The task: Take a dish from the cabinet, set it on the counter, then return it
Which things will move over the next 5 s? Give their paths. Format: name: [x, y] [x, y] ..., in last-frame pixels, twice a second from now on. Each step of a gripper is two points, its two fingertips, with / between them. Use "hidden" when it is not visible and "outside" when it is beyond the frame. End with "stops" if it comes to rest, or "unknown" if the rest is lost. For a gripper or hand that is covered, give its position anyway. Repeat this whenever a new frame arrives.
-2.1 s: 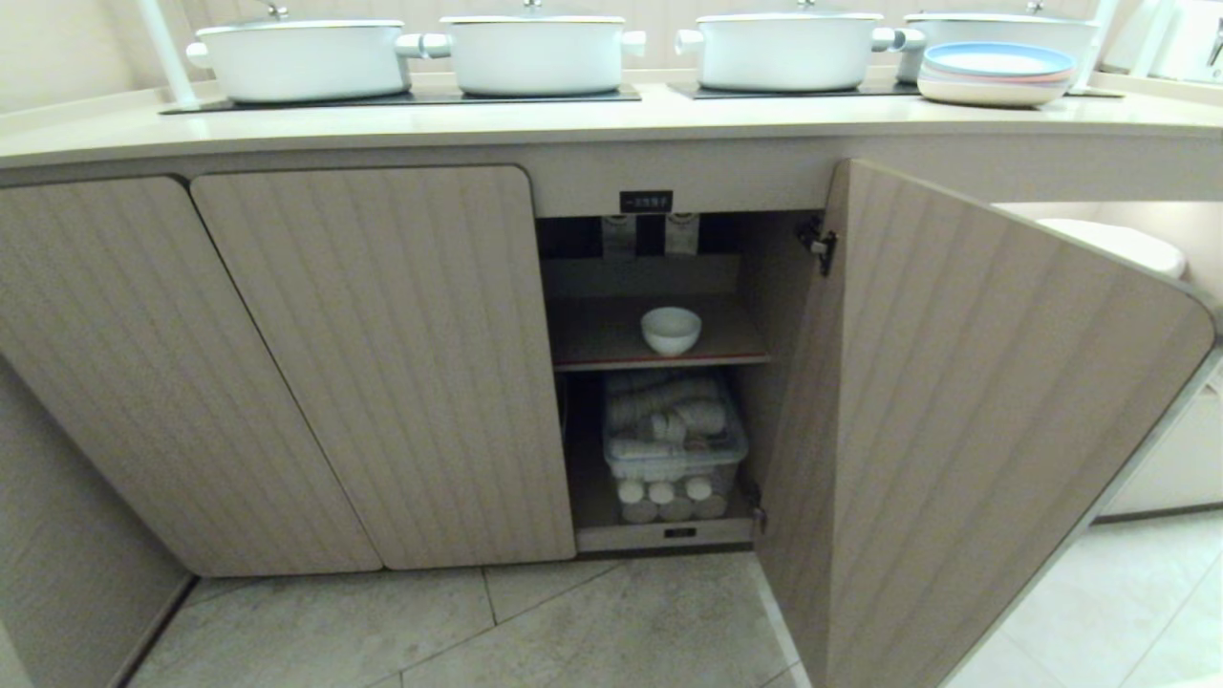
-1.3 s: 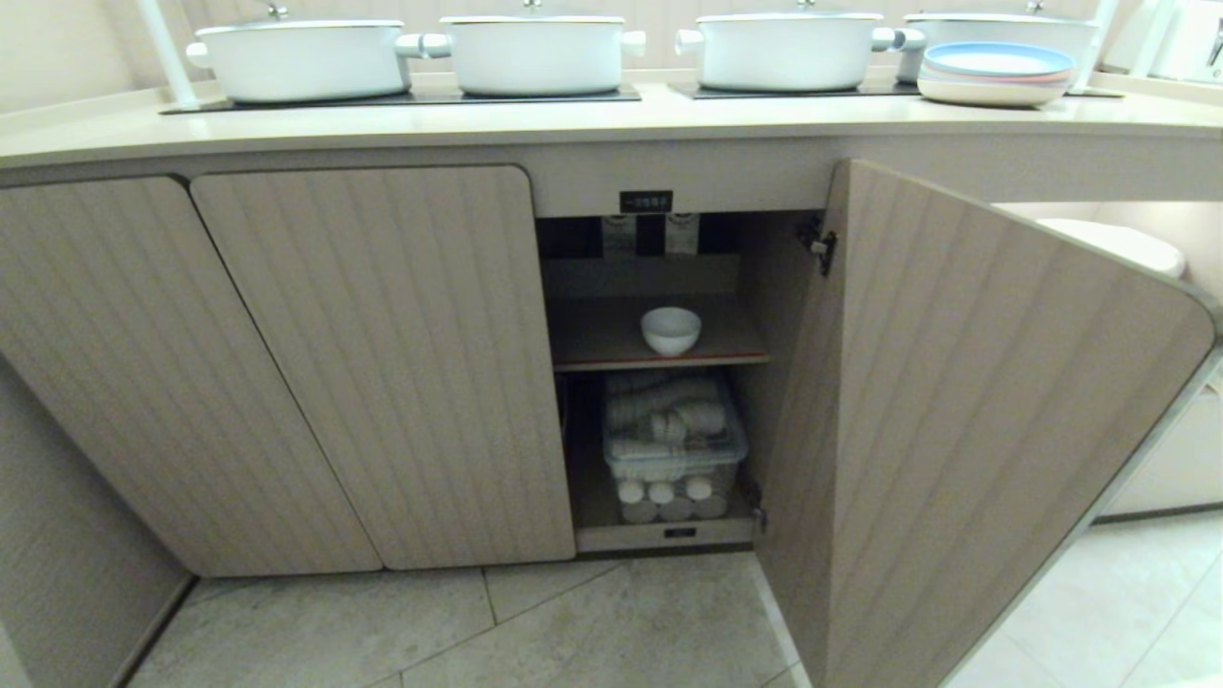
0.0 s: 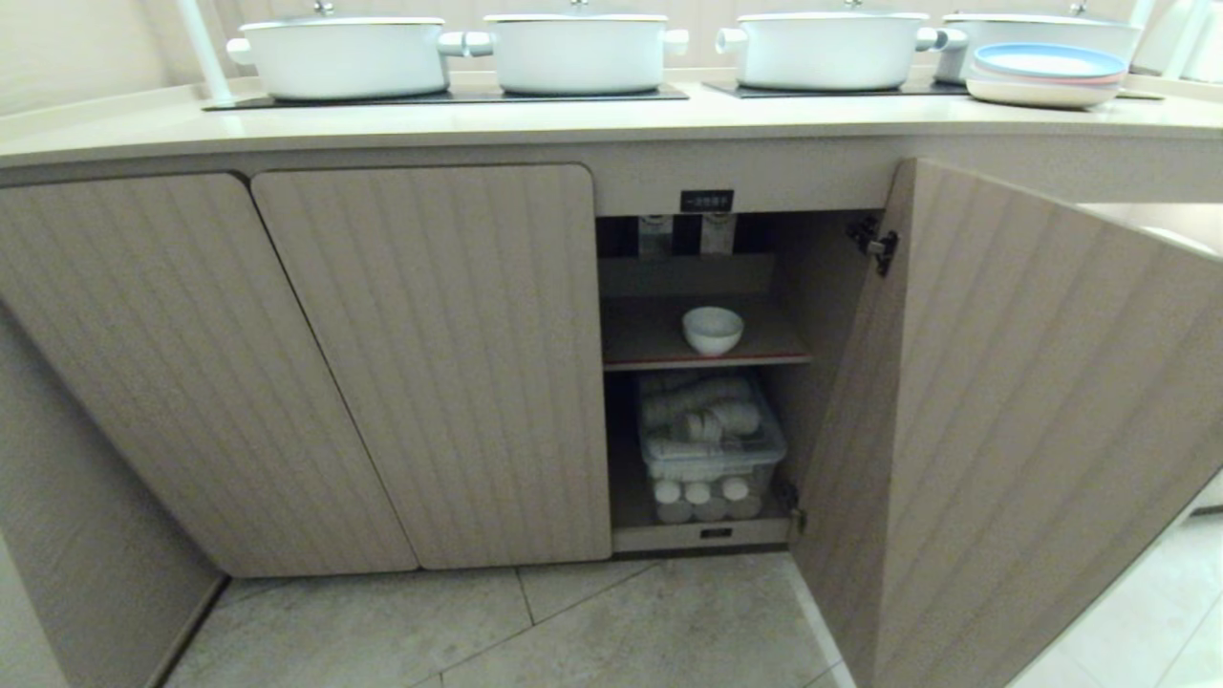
small white bowl: [713, 331] [726, 331] [728, 331] [728, 331] [728, 331] [730, 339] [740, 365] [747, 383] [751, 392] [751, 392] [783, 392]

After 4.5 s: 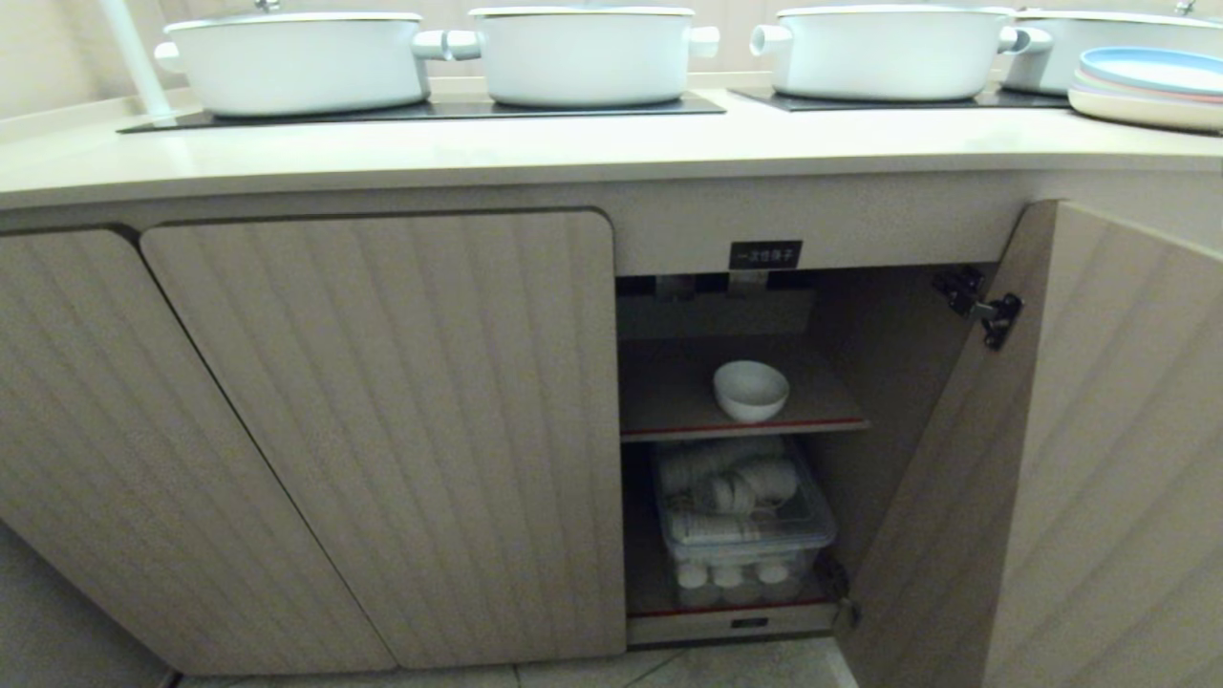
small white bowl: [751, 392] [785, 392] [820, 392] stops
robot's right gripper: outside outside outside outside outside outside outside outside outside outside [1169, 557]/[1173, 556]

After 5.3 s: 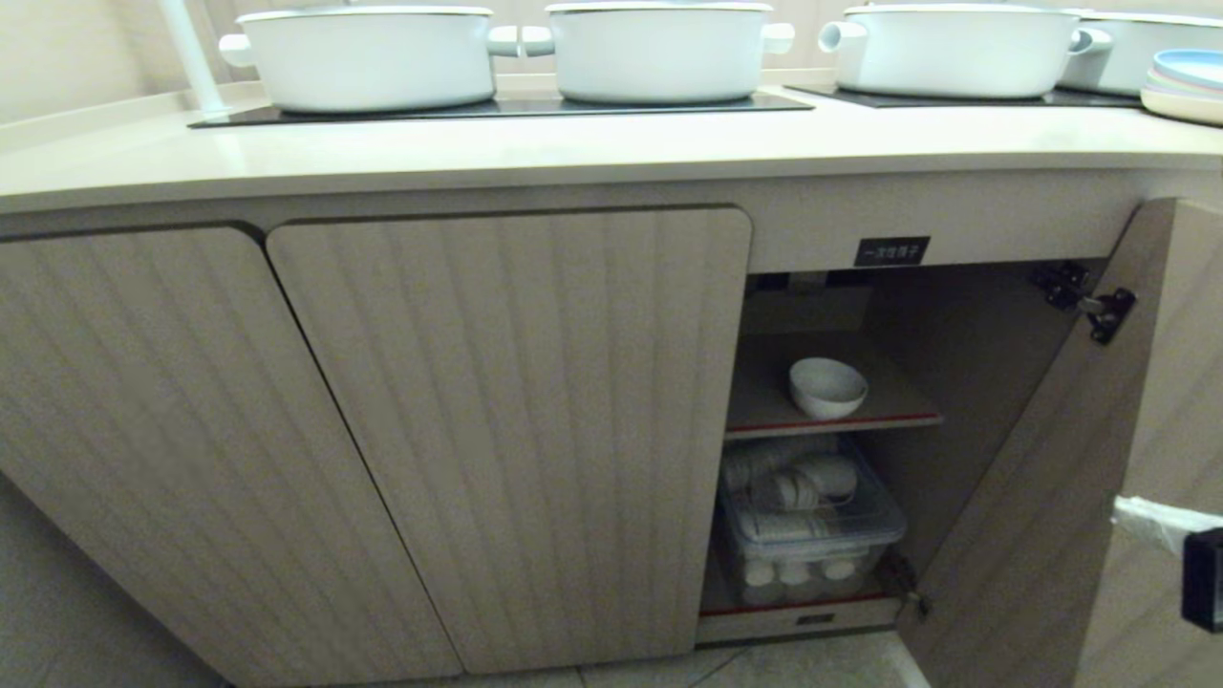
robot's right gripper: [1116, 513]/[1121, 512] [1036, 470]/[1039, 469] [975, 452]/[978, 452] [928, 437]/[931, 436] [915, 416]/[918, 415] [912, 396]/[915, 396] [908, 384]/[911, 384] [903, 379]/[906, 379] [896, 360]/[898, 360] stops

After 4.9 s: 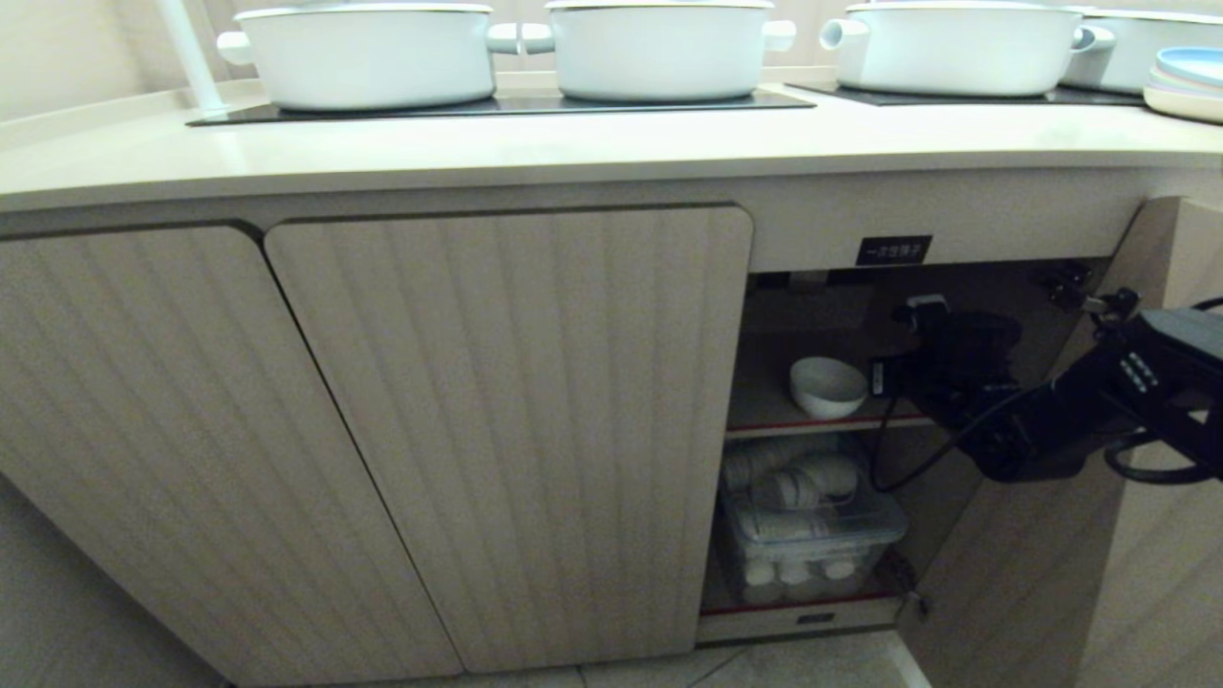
robot's right gripper: [888, 355]/[891, 355] [872, 360]/[909, 356] [861, 359]/[920, 354] [857, 356]/[926, 350] [856, 351]/[928, 345] [853, 357]/[925, 351] [850, 356]/[921, 350] [847, 359]/[918, 354] [842, 359]/[912, 356] stops

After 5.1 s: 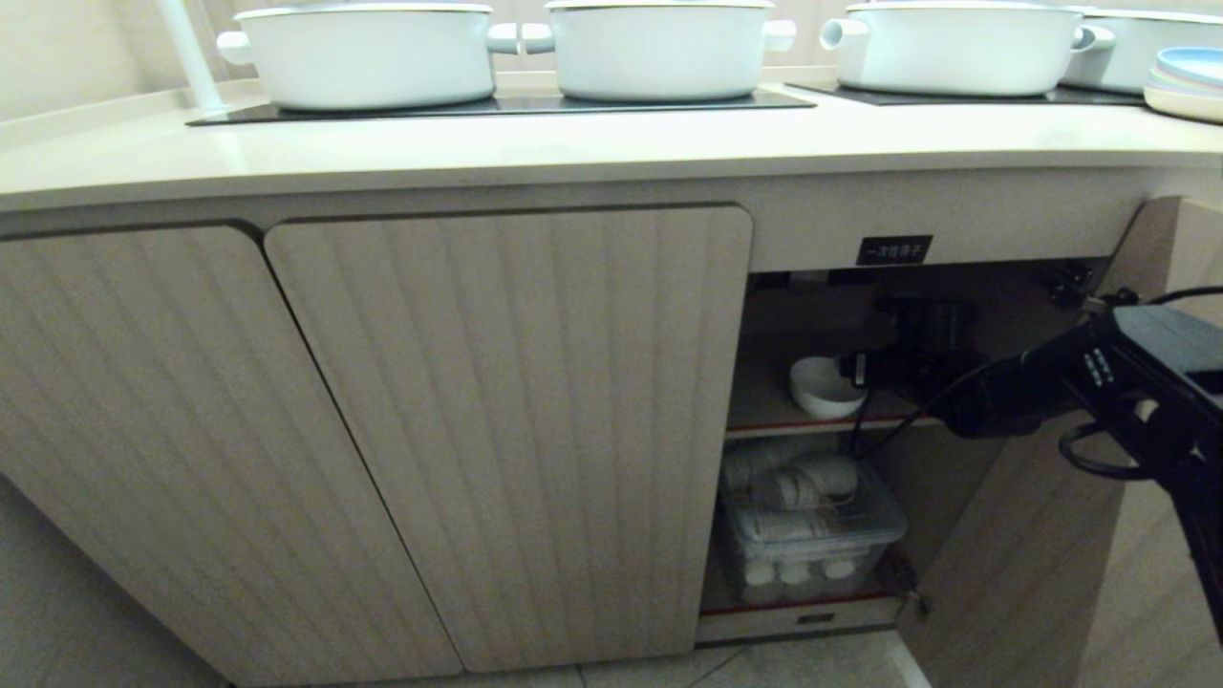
robot's right gripper: [838, 360]/[907, 358] [832, 361]/[898, 358] [829, 362]/[894, 359] [824, 367]/[888, 363] [823, 371]/[887, 367] [823, 380]/[886, 376] [818, 380]/[880, 377] [817, 386]/[878, 382] [817, 392]/[878, 388] stops

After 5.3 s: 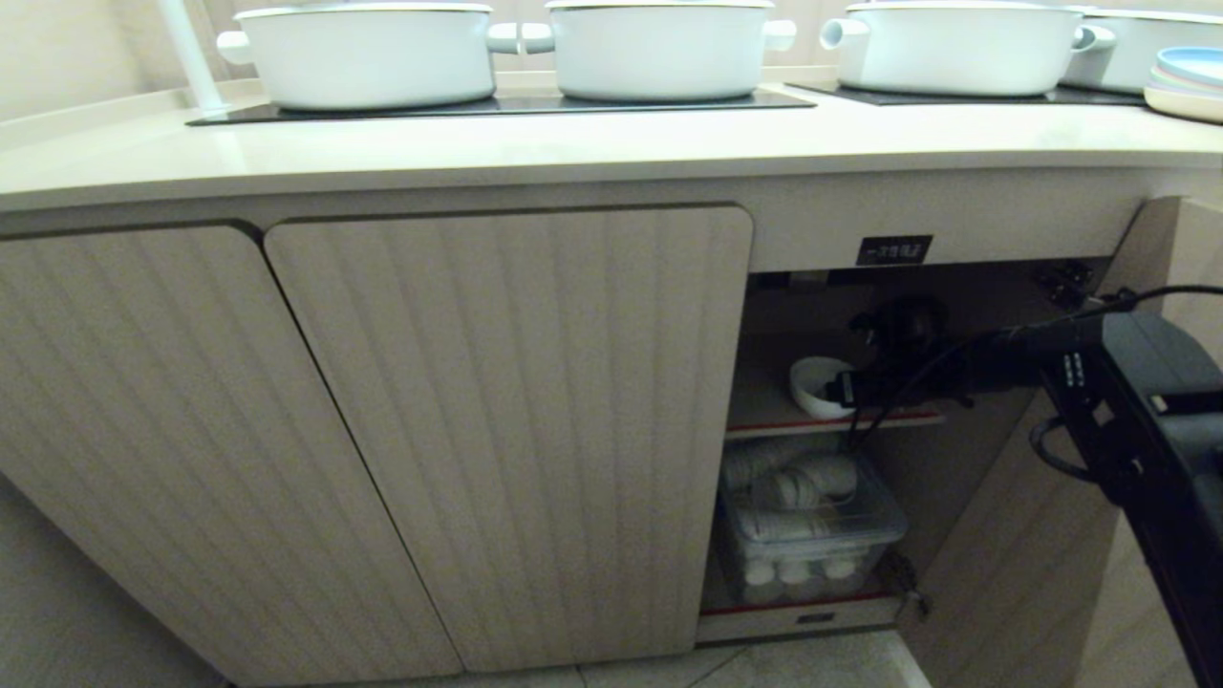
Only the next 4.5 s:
robot's right gripper: [819, 398]/[880, 394] [818, 399]/[878, 395] [820, 399]/[876, 396] [842, 395]/[851, 395] [844, 395]/[852, 394] [844, 393]/[852, 393] [845, 385]/[852, 385] [846, 378]/[852, 377] [849, 370]/[855, 370] [857, 375]/[864, 375]

